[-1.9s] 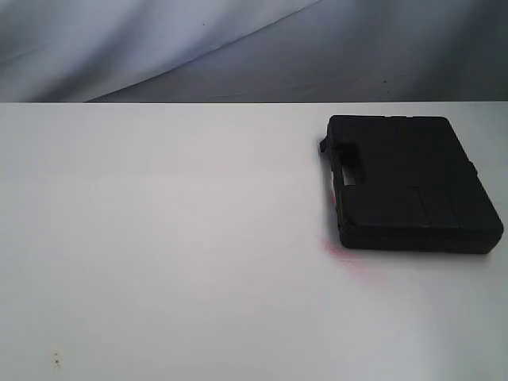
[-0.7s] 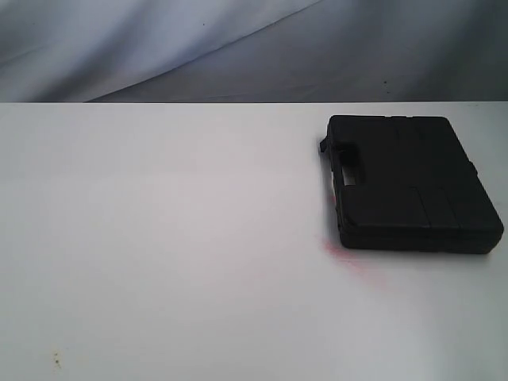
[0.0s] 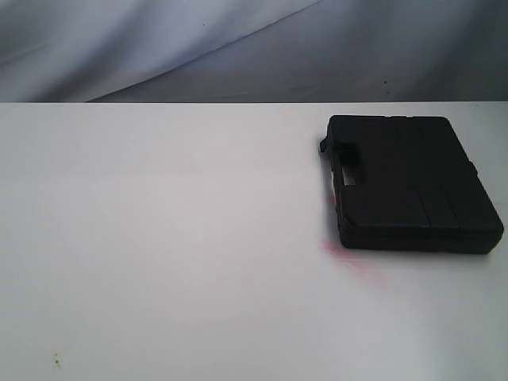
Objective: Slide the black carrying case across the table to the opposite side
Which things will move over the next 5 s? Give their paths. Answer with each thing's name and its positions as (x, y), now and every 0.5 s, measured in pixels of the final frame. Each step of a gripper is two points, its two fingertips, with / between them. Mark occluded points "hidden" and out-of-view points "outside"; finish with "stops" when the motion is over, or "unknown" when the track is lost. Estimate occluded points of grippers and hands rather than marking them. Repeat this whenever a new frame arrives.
robot's right gripper: outside outside outside outside outside outside outside outside (502, 113)/(502, 113) (396, 120)/(396, 120) (344, 155)/(344, 155)

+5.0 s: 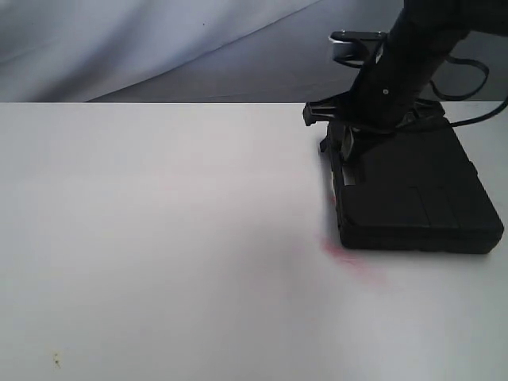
black carrying case: (411, 183) (411, 183) (411, 183) (411, 183) (411, 183) (390, 180) (342, 180) (314, 187) (294, 194) (282, 197) (280, 197)
robot's right gripper: (344, 158)/(344, 158) (348, 166)/(348, 166) (317, 155)/(347, 153) (315, 172)/(342, 171) (318, 182)/(339, 181) (324, 182)/(334, 182) (263, 182)/(273, 182) (233, 187)/(243, 188) (212, 195)/(223, 196) (199, 194)/(209, 196) (199, 193)/(210, 195)

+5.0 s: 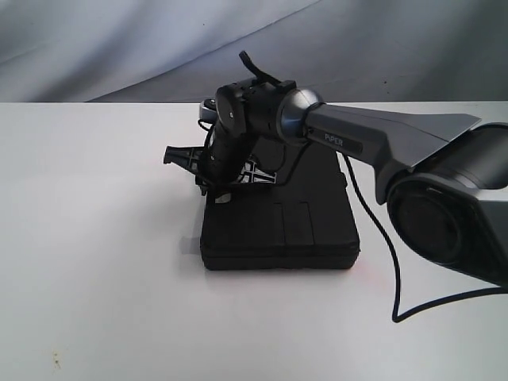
robot's right gripper: (199, 193)/(210, 196) (195, 190)/(213, 195) (190, 187)/(215, 193) (203, 179)/(228, 182) (239, 116)/(241, 116) (247, 46)/(247, 46) (225, 21)/(225, 21) (226, 10)/(226, 10) (235, 3)/(235, 3) (251, 2)/(251, 2) outside

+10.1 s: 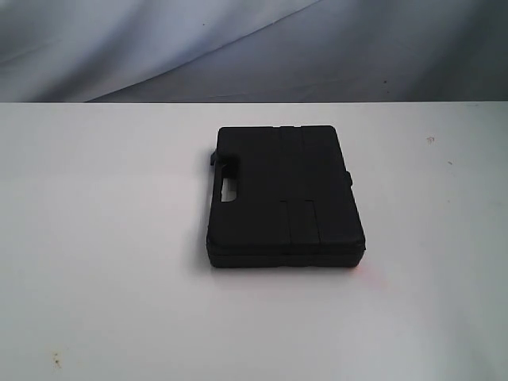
robot's left gripper: outside outside outside outside (69, 195)/(69, 195) (182, 163)/(182, 163) (208, 171)/(208, 171) (221, 166)/(224, 166) (207, 165)/(234, 165) (200, 177)/(225, 180) (210, 185)/(235, 187)

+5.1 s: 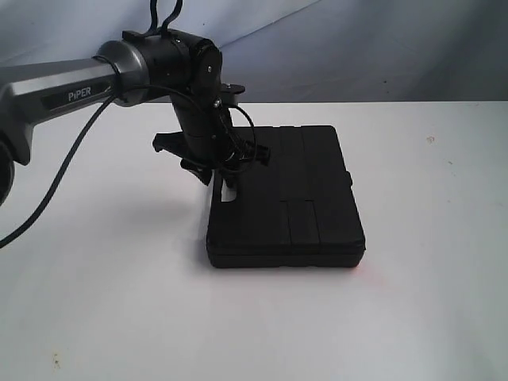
black carrying case: (284, 196) (284, 196) (284, 196) (284, 196) (259, 199) (192, 202) (137, 201) (118, 201) (111, 200) (109, 199) (107, 198)
robot's left gripper: (213, 181)/(237, 183) (209, 172)/(233, 171) (213, 183)/(236, 182) (219, 183)/(229, 182) (205, 185)/(216, 185) (116, 186)/(126, 186) (82, 186)/(93, 186) (59, 187)/(70, 186) (55, 186)/(66, 186) (53, 183)/(64, 184) (52, 183)/(63, 184)

